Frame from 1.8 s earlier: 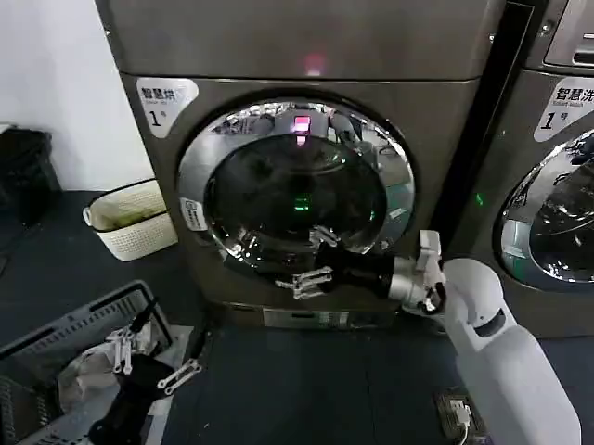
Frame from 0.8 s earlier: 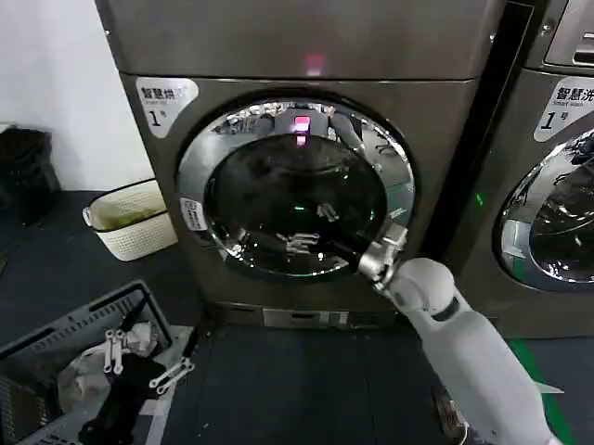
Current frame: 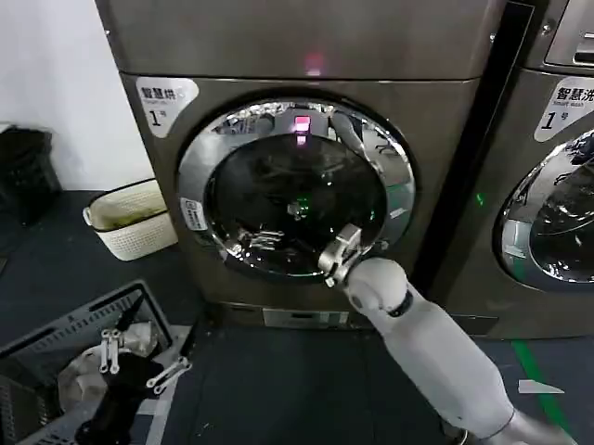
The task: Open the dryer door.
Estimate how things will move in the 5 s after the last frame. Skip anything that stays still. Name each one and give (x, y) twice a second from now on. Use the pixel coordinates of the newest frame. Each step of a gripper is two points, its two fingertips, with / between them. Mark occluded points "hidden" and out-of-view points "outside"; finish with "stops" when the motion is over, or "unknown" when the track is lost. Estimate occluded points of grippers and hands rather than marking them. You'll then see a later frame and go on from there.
round chrome-rimmed glass dryer door: (296, 189) (296, 189) (296, 189) (296, 189) (296, 189) (296, 189) (294, 192) (289, 197) (284, 204) (284, 213) (285, 225)
left gripper: (143, 295)/(196, 322) (140, 294)/(195, 320) (139, 291)/(195, 318) (139, 290)/(194, 317) (138, 290)/(193, 318) (137, 291)/(194, 316) (134, 292)/(191, 315) (118, 290)/(173, 312) (87, 281)/(140, 302) (65, 270)/(122, 288) (63, 257)/(119, 274)
right gripper: (226, 229)/(265, 199) (205, 227)/(243, 201) (194, 224)/(232, 198) (190, 222)/(224, 197) (185, 225)/(215, 197) (176, 227)/(204, 197) (164, 234)/(190, 200) (156, 247)/(180, 209) (153, 266)/(175, 220) (160, 289)/(176, 235) (169, 315)/(184, 253)

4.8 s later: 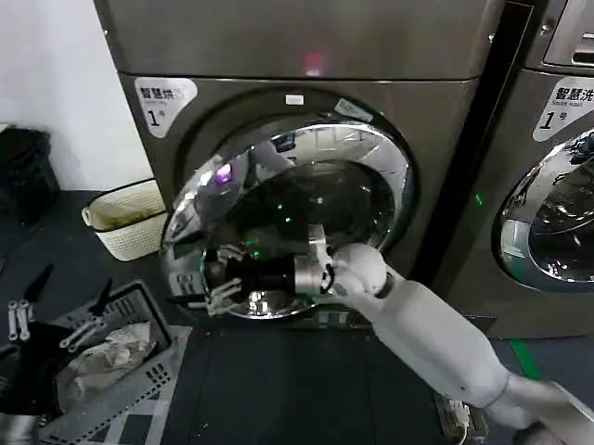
round chrome-rimmed glass dryer door: (287, 220) (283, 234) (291, 253) (299, 253) (299, 253) (308, 261) (323, 275) (351, 291) (434, 309) (504, 299) (519, 281)
left gripper: (52, 264)/(110, 278) (81, 247)/(133, 268) (128, 241)/(175, 267) (160, 243)/(199, 276) (185, 245)/(219, 286) (216, 242)/(245, 292) (260, 244)/(287, 294) (307, 245)/(332, 296) (361, 247)/(390, 297) (418, 253)/(444, 302) (456, 255)/(481, 302)
right gripper: (167, 299)/(177, 243) (173, 338)/(193, 269) (202, 382)/(215, 288) (248, 356)/(260, 280) (331, 322)/(347, 272) (411, 320)/(436, 275) outside outside outside outside outside

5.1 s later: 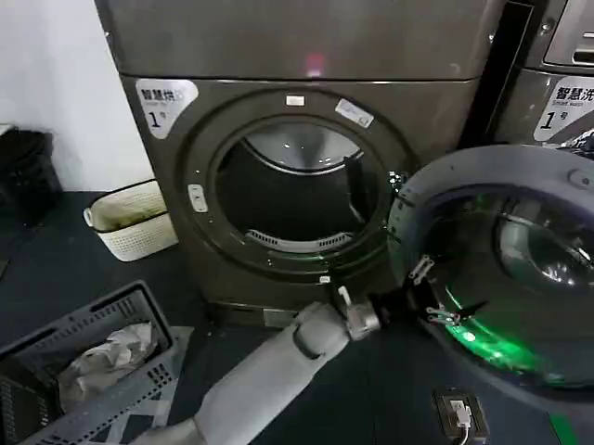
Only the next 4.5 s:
left gripper: (464, 256)/(488, 302) (469, 252)/(488, 299) (405, 258)/(428, 302) (286, 262)/(316, 296) (176, 279)/(214, 297) (103, 302)/(144, 304) (67, 311)/(108, 307) (48, 316)/(89, 309) (36, 330)/(76, 319) (33, 334)/(74, 321)

